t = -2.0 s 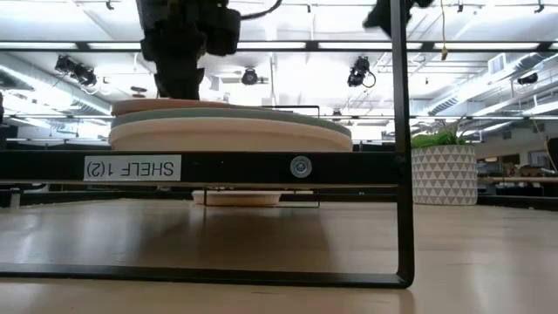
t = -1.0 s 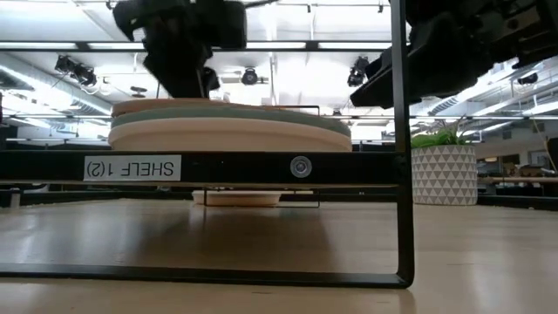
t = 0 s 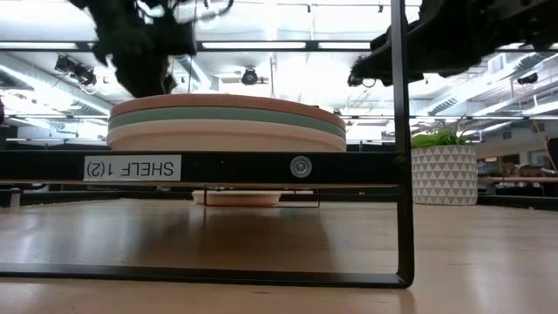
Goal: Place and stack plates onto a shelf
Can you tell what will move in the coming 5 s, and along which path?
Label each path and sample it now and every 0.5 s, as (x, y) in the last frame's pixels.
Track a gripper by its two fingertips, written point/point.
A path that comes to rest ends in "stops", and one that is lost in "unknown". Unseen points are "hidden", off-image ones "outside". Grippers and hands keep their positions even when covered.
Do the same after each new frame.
black metal shelf: (218, 169) (218, 169) (220, 169) (229, 168) (254, 165) (260, 164) stops
terracotta plate: (227, 114) (227, 114) (227, 114) (227, 111) (223, 102) (221, 100) (221, 100) (221, 100) (221, 100) (221, 100) (201, 105)
green plate: (227, 126) (227, 126) (227, 126) (227, 123) (223, 116) (221, 114) (221, 114) (221, 114) (221, 114) (221, 114) (201, 118)
peach plate: (227, 140) (227, 140) (227, 139) (226, 137) (222, 130) (221, 129) (221, 129) (221, 129) (221, 129) (221, 129) (200, 132)
peach plate: (236, 198) (236, 198) (233, 198) (215, 198) hidden (228, 37) (204, 9) (208, 46) (216, 75) (218, 79) (198, 80)
robot's left gripper: (180, 132)/(177, 130) (176, 157)/(181, 157) (195, 189)/(203, 188) (187, 199)/(191, 201) (187, 169)/(187, 169) (206, 86)/(206, 86) (223, 33)/(223, 33) (226, 91)/(226, 91) (228, 113)/(228, 107) (187, 96)/(174, 89) (184, 103)/(171, 97)
robot's right gripper: (361, 67)/(352, 72) (373, 46)/(364, 52) (376, 49)/(367, 55) (377, 52)/(368, 58) (376, 57)/(368, 62) (378, 59)/(370, 64) (393, 27)/(385, 33) outside (405, 1)/(395, 9) (402, 45)/(393, 51) (397, 30)/(388, 37)

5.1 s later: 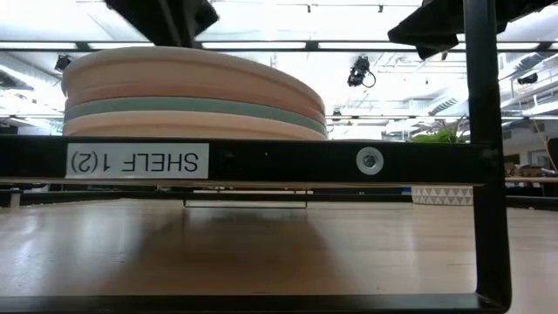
black metal shelf: (260, 164) (260, 164) (262, 164) (266, 163) (271, 162) stops
terracotta plate: (195, 106) (195, 106) (193, 104) (189, 99) (184, 94) stops
green plate: (195, 120) (195, 120) (193, 118) (189, 113) (184, 109) stops
peach plate: (194, 133) (194, 133) (193, 131) (188, 128) (183, 125) stops
peach plate: (193, 80) (193, 80) (191, 78) (186, 74) (181, 69) stops
robot's left gripper: (200, 80)/(187, 72) (160, 64)/(146, 54) (170, 100)/(157, 92) (189, 98)/(178, 92) (192, 67)/(176, 56) (186, 28)/(180, 23) (170, 38)/(168, 36) (146, 72)/(144, 71) (133, 99)/(131, 98) (135, 90)/(134, 89) (135, 90)/(134, 90)
robot's right gripper: (397, 30)/(388, 37) (399, 36)/(390, 43) (388, 40)/(380, 46) (390, 40)/(382, 46) (390, 40)/(382, 46) (400, 31)/(395, 35) (423, 50)/(420, 52) (441, 57)/(439, 59) (445, 71)/(444, 72) (437, 67)/(436, 69) (437, 63)/(436, 66)

